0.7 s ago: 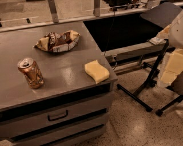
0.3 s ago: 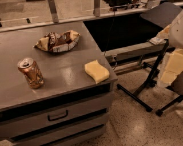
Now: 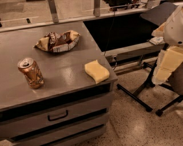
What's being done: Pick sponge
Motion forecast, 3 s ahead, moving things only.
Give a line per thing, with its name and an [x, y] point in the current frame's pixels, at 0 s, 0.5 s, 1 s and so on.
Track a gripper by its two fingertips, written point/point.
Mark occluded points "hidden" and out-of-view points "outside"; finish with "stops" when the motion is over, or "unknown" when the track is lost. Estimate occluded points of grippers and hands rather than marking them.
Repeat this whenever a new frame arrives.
robot gripper: [156, 83]/[153, 34] [126, 77]/[123, 36] [106, 79]/[104, 43] [95, 83]/[96, 51] [93, 87]/[95, 57] [93, 86]/[95, 60] [92, 81]/[94, 65]

